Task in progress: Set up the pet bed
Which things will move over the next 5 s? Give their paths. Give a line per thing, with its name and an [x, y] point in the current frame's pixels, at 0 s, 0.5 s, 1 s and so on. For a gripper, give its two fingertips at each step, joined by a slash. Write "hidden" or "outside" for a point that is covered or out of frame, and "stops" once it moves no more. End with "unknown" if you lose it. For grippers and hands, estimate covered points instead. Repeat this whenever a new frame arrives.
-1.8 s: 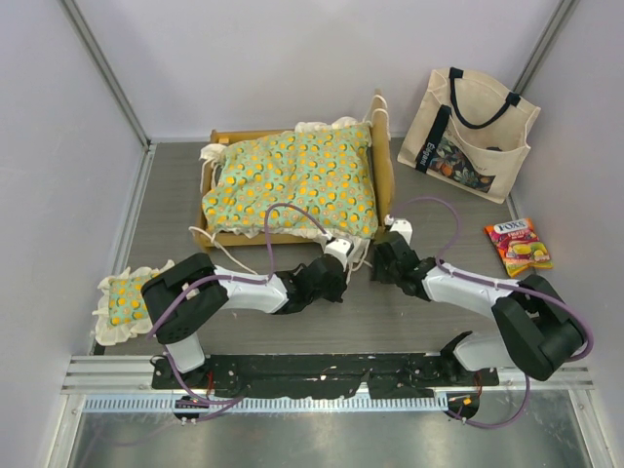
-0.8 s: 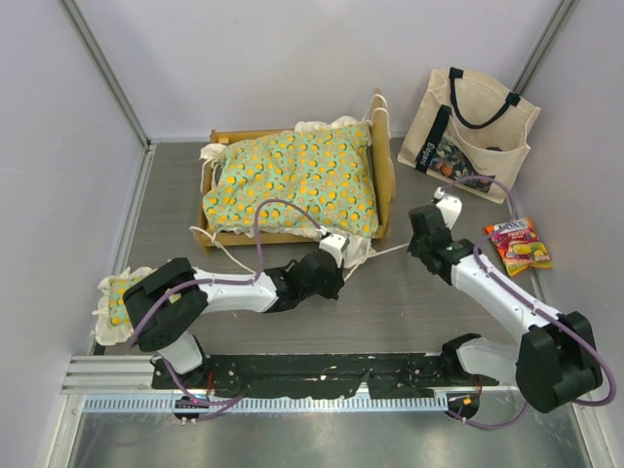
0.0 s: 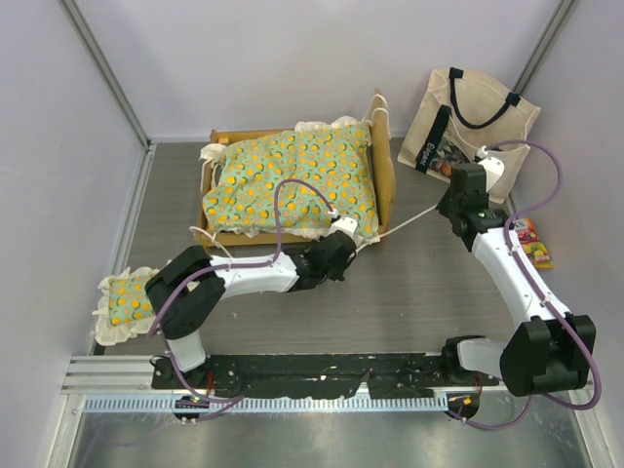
wooden pet bed frame: [300, 183] [300, 183] [300, 183] [301, 183] [315, 190] [322, 220] [320, 232] [324, 222] [324, 222] [324, 222] [319, 219]
large lemon-print mattress cushion with ties: [293, 182] [293, 183] [293, 183] [294, 183] [310, 190] [322, 225] [322, 240] [327, 227] stops
small lemon-print frilled pillow: [134, 301] [134, 301] [139, 299] [141, 297] [136, 300] [132, 303] [127, 305] [123, 308] stops
robot's left gripper: [339, 264]/[339, 264] [320, 267]/[320, 267] [308, 270]/[325, 276] [281, 251]/[314, 259] [238, 245]/[276, 251] [218, 244]/[257, 250] [214, 244]/[254, 251] [213, 243]/[253, 248] [219, 243]/[257, 246] stops
robot's right gripper: [450, 203]/[451, 203] [459, 199]/[460, 199] [416, 215]/[442, 226] [380, 199]/[408, 204] [398, 196]/[402, 195] [417, 202]/[421, 199] [395, 176]/[406, 167] [450, 139]/[475, 145] [402, 256]/[417, 265] [370, 259]/[384, 267] [364, 262]/[374, 265]

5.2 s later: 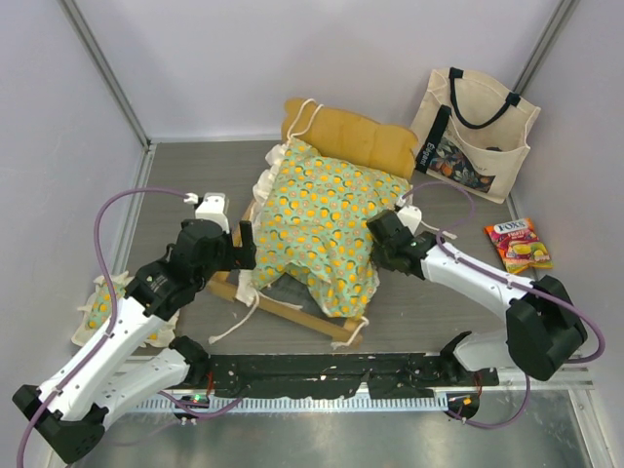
wooden pet bed frame: [317, 218] [300, 217] [290, 217] stops
large lemon-print mattress cushion with ties: [324, 224] [303, 224] [292, 222] stops
robot's left gripper: [217, 245]/[254, 246] [213, 246]/[250, 247] [212, 246]/[249, 247] [212, 246]/[249, 247] [214, 247]/[251, 248] [216, 247]/[253, 249] [216, 247]/[253, 249] [215, 249]/[252, 252] [215, 250]/[252, 253] [228, 265]/[262, 266] [250, 295]/[275, 285]
robot's right gripper: [377, 258]/[379, 259] [368, 232]/[372, 232] [357, 212]/[377, 203] [391, 224]/[414, 221] [385, 264]/[398, 263] [386, 276]/[392, 275] [395, 272]/[395, 272] [399, 266]/[400, 266] [394, 268]/[403, 265] [385, 252]/[400, 251] [365, 262]/[378, 265]

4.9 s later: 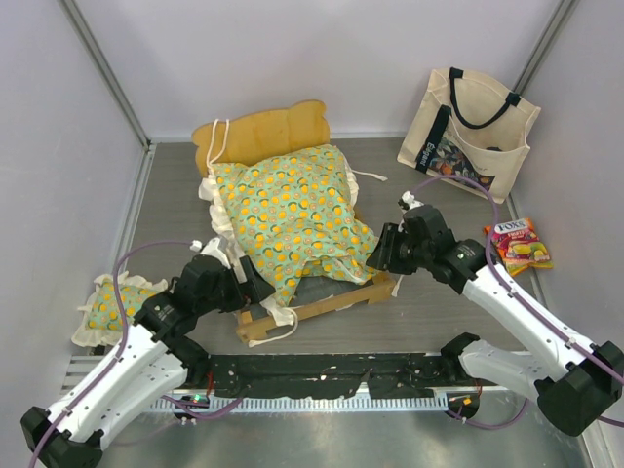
robot's left gripper: [247, 297]/[273, 288] [263, 285]/[274, 279] [255, 279]/[255, 279] [241, 297]/[263, 288] [246, 304]/[265, 293] [265, 303]/[267, 302] [254, 302]/[254, 302] [249, 312]/[267, 311] [209, 273]/[244, 269] [228, 282]/[261, 280] [246, 316]/[271, 312]
robot's right gripper: [368, 263]/[380, 265] [360, 265]/[373, 269] [372, 261]/[379, 263] [374, 247]/[386, 249] [365, 242]/[376, 244] [341, 255]/[353, 255] [345, 266]/[355, 265] [348, 267]/[361, 265] [308, 239]/[322, 236] [307, 251]/[322, 247] [307, 250]/[323, 246]

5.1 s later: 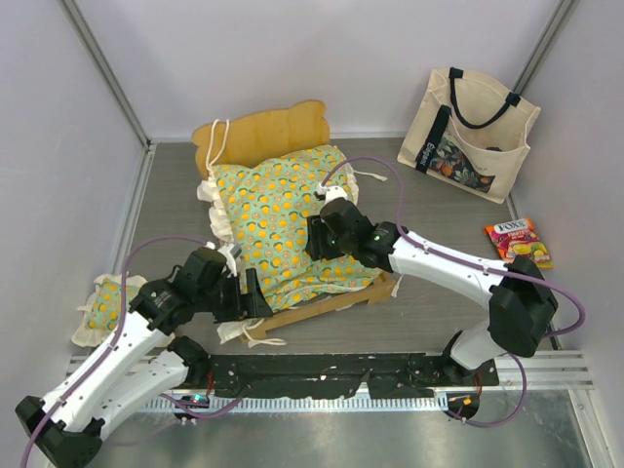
wooden pet bed frame: [290, 217] [290, 217] [290, 217] [290, 217] [290, 217] [290, 217] [290, 215] [292, 210] [292, 212] [288, 221] [271, 217]
large lemon-print mattress cushion with ties: [288, 229] [288, 225] [288, 226] [288, 228] [289, 228] [289, 227] [292, 224] [299, 218] [303, 220] [302, 226] [290, 216]
robot's left gripper: [247, 317]/[272, 312] [272, 300]/[277, 298] [259, 298]/[262, 297] [233, 300]/[258, 289] [203, 277]/[237, 265] [200, 254]/[237, 246] [199, 256]/[236, 247] [204, 254]/[241, 247] [211, 251]/[247, 246] [217, 251]/[253, 249] [234, 251]/[268, 255]
robot's right gripper: [307, 250]/[323, 246] [307, 251]/[322, 246] [306, 257]/[321, 253] [313, 253]/[330, 249] [371, 269]/[388, 276] [359, 287]/[376, 298] [354, 286]/[367, 297] [386, 253]/[400, 258] [391, 254]/[405, 256] [392, 239]/[405, 237] [370, 206]/[381, 200]

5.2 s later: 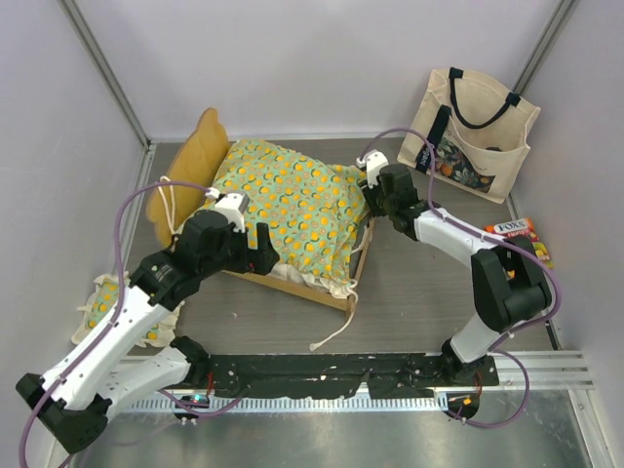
robot's left gripper: [247, 250]/[279, 256] [293, 254]/[321, 263] [287, 254]/[317, 258] [294, 256]/[320, 260] [322, 261]/[347, 272] [349, 263]/[368, 289] [355, 265]/[363, 283] [353, 264]/[353, 265] [347, 248]/[348, 249] [344, 245]/[344, 245] [343, 244]/[344, 245]
robot's right gripper: [370, 202]/[381, 196] [377, 210]/[406, 202] [361, 244]/[388, 250] [378, 236]/[380, 236] [369, 227]/[392, 227] [395, 219]/[425, 227] [391, 228]/[416, 235] [387, 255]/[400, 258] [374, 264]/[392, 265] [359, 275]/[373, 272] [366, 275]/[366, 275]

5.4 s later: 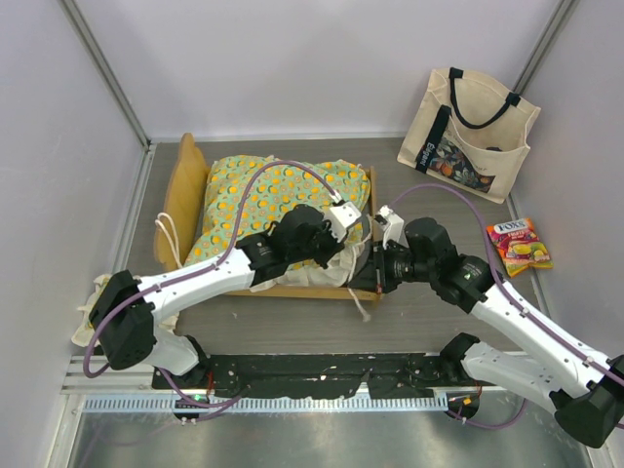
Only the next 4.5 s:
robot's left gripper: [343, 245]/[343, 246] [337, 248]/[338, 248] [334, 246]/[334, 246] [334, 244]/[335, 245] [336, 243]/[336, 243] [335, 241]/[335, 242] [336, 239]/[336, 240] [337, 238]/[337, 238] [337, 239]/[337, 240] [338, 259]/[338, 259]
robot's right gripper: [350, 284]/[351, 284] [352, 277]/[365, 274] [354, 263]/[364, 260] [346, 253]/[356, 251] [349, 249]/[351, 249] [361, 245]/[362, 245] [357, 256]/[358, 255] [351, 255]/[352, 254] [352, 271]/[353, 270] [370, 271]/[391, 267]

